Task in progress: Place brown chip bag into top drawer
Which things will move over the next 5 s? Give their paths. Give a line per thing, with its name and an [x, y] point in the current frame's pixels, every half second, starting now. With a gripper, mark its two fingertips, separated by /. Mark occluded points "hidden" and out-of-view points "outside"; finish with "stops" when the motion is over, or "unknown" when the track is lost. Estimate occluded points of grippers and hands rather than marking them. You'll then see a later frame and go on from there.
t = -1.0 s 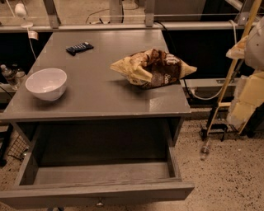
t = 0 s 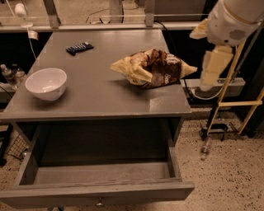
brown chip bag: [153, 69] [153, 69] [153, 69] [153, 68] [153, 67] [162, 63] [175, 70] [185, 93] [190, 118] [182, 133] [179, 132]
robot gripper: [204, 89]/[191, 36] [182, 76]/[167, 31] [166, 72]/[150, 32] [157, 72]/[147, 45] [152, 63]/[149, 53] [165, 59]/[161, 50] [177, 65]/[174, 56] [185, 87]/[183, 77] [188, 113]/[186, 102] [181, 128]/[180, 117] [179, 128]/[178, 117]

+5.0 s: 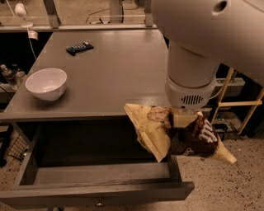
brown chip bag: [179, 132] [166, 140] [154, 148] [143, 153] [138, 151] [135, 152] [135, 154] [135, 156] [135, 157] [135, 158] [133, 161]
robot gripper: [179, 128]/[178, 117] [168, 136]/[167, 126] [156, 145]/[156, 135] [146, 150]/[146, 141] [141, 149]/[140, 140] [138, 149]/[137, 140] [136, 150]/[136, 142] [136, 152]/[136, 143] [135, 152]/[135, 144] [135, 155]/[135, 143] [135, 164]/[136, 140]

